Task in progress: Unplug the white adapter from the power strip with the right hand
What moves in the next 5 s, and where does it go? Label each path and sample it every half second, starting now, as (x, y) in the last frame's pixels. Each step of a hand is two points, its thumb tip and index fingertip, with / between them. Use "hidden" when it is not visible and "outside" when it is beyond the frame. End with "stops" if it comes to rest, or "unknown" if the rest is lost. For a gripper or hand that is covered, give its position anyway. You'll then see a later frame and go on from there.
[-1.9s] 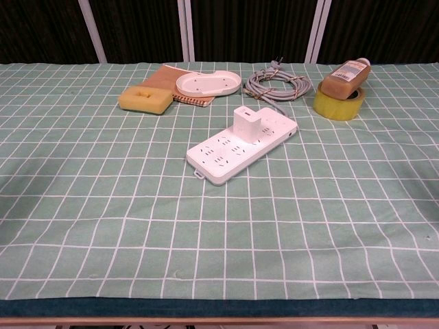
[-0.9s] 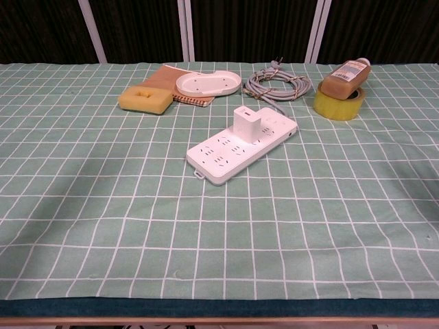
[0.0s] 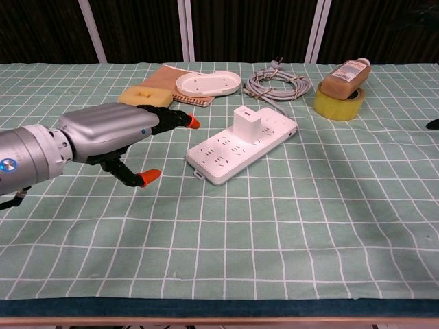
white power strip: (242, 145) (242, 145) (244, 145) (248, 143) stops
left robot hand: (160, 173)/(199, 126) (180, 187)/(216, 146) (189, 198)/(224, 159) (194, 197)/(229, 158) (202, 189)/(236, 149) (202, 194)/(235, 155) (202, 195)/(235, 158) stops
right robot hand: (427, 126)/(388, 27) (367, 113)/(325, 20) (313, 114)/(270, 32) (295, 119)/(258, 57) (288, 126)/(253, 67) (273, 125)/(242, 75) (262, 131)/(235, 87) (259, 138)/(237, 104) (259, 140)/(240, 112) stops

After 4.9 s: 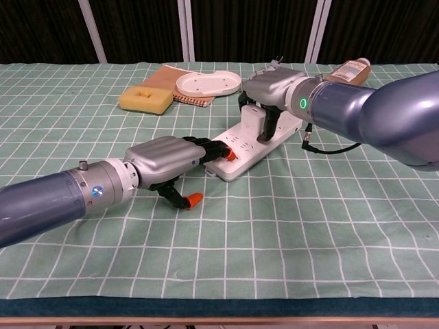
white adapter: (254, 121) (257, 121) (261, 121) (260, 121) (259, 121) (254, 121) (252, 120) (250, 120) (249, 117) (248, 104) (262, 75)
left robot hand: (202, 196)/(235, 158) (204, 197)/(237, 160) (207, 198)/(240, 161) (208, 199)/(241, 161) (208, 199)/(241, 162) (207, 199)/(240, 161) (207, 201)/(241, 162) (207, 203)/(241, 164) (205, 202)/(239, 164) (203, 202)/(237, 164) (196, 173)/(227, 132)
right robot hand: (259, 140)/(242, 112) (263, 140)/(244, 112) (266, 139)/(248, 113) (266, 138)/(247, 114) (265, 137)/(246, 114) (261, 136)/(241, 112) (259, 134)/(239, 111) (257, 132)/(239, 109) (248, 125)/(236, 107) (242, 110)/(233, 95) (256, 81)/(246, 65)

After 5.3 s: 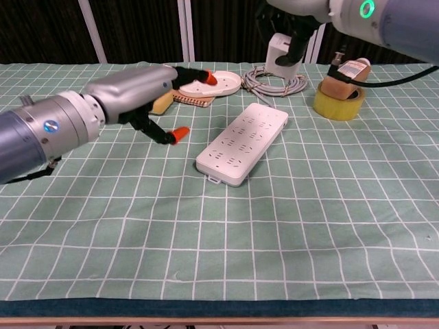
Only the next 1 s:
white adapter: (283, 57) (359, 102) (311, 152)
left robot hand: (189, 130)/(216, 83) (93, 90)/(115, 23) outside
right robot hand: (277, 62)/(268, 43) (355, 107)/(346, 90) (381, 119)/(351, 49)

